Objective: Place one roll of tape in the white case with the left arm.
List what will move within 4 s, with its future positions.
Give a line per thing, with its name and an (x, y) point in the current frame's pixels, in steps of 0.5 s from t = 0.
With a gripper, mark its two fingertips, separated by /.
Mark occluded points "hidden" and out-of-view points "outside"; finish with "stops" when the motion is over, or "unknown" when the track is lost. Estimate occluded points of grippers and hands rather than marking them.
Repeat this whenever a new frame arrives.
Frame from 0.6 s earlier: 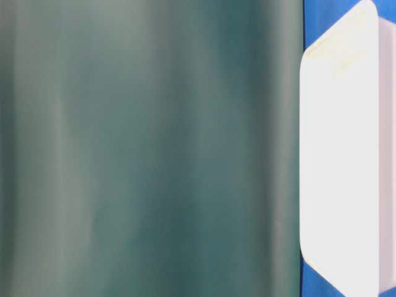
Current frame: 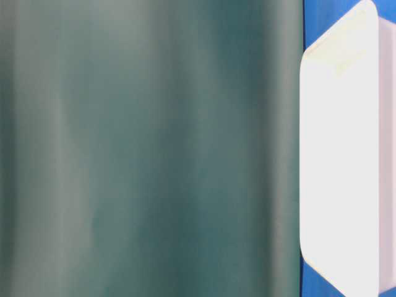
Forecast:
red tape roll: hidden hidden hidden hidden hidden (286, 157) (310, 174) (333, 176) (350, 174)
black and white robot gripper: outside outside (395, 170)/(390, 144) outside outside (314, 157)/(302, 157) (334, 169)/(324, 169) (326, 166)/(318, 165) (311, 159)/(304, 158)

